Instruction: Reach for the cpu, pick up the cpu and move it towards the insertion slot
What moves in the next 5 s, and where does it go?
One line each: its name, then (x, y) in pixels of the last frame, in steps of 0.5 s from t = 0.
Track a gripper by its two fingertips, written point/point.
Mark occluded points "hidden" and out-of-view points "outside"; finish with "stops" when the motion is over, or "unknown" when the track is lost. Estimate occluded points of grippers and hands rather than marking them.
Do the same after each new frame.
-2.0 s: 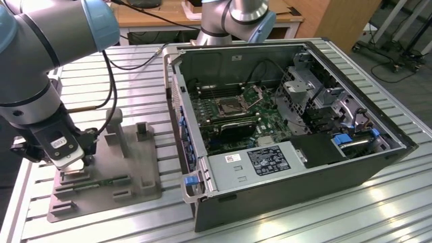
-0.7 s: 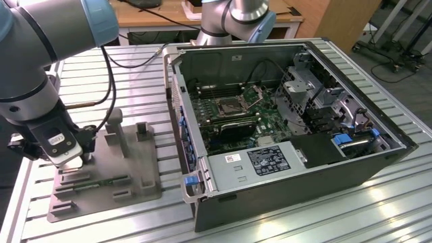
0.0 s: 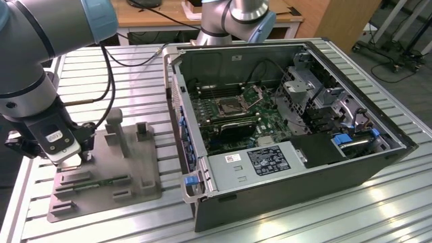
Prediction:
square silver CPU: (70, 161) (70, 161) (70, 160) (69, 160) (68, 159) (68, 158) (67, 158) (67, 157) stops

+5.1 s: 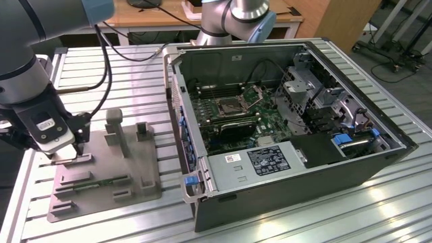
square silver CPU: (65, 154) (64, 153) (63, 152) (62, 151) (62, 150) (61, 149) (60, 148) (59, 147) (58, 146) stops
gripper: (79, 150)/(54, 153) (78, 149)/(53, 152) (77, 148)/(52, 151) (77, 147)/(51, 150) (77, 146)/(51, 150) (76, 146)/(51, 149) (76, 145)/(50, 148) (75, 143)/(49, 147) (74, 142)/(48, 145) stops

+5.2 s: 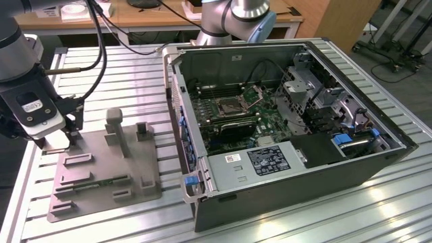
square silver CPU: (56, 143) (55, 142) (55, 141) (54, 140) (53, 139) (53, 137) (52, 136) (51, 135) stops
gripper: (73, 139)/(46, 143) (72, 138)/(45, 142) (72, 137)/(44, 141) (71, 136)/(43, 140) (70, 135)/(43, 138) (70, 134)/(42, 137) (69, 133)/(41, 136) (68, 132)/(40, 135) stops

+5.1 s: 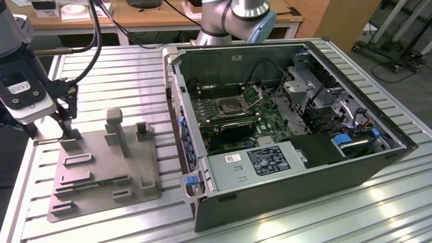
square silver CPU: (49, 133) (48, 131) (47, 130) (45, 128) (44, 127) (43, 126) (42, 125) (42, 123) (41, 122) (39, 120) (37, 118)
gripper: (67, 130)/(39, 133) (66, 128)/(38, 132) (66, 127)/(37, 130) (65, 126)/(36, 129) (64, 124)/(35, 127) (63, 123)/(33, 126) (62, 121)/(32, 124) (62, 120)/(31, 123) (61, 118)/(30, 122) (60, 117)/(29, 120) (59, 115)/(27, 118)

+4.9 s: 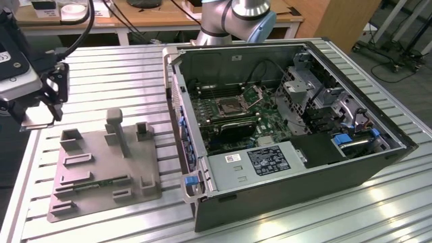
square silver CPU: (38, 118) (36, 116) (35, 114) (33, 112) (31, 110) (31, 109) (31, 108) (34, 108) (37, 107) (36, 106) (35, 104)
gripper: (59, 115)/(28, 118) (58, 113)/(26, 116) (57, 111)/(25, 114) (56, 109)/(23, 112) (54, 107)/(22, 110) (54, 106)/(21, 109) (54, 106)/(21, 109) (56, 106)/(23, 108) (59, 105)/(27, 108) (59, 105)/(27, 107) (58, 102)/(25, 105)

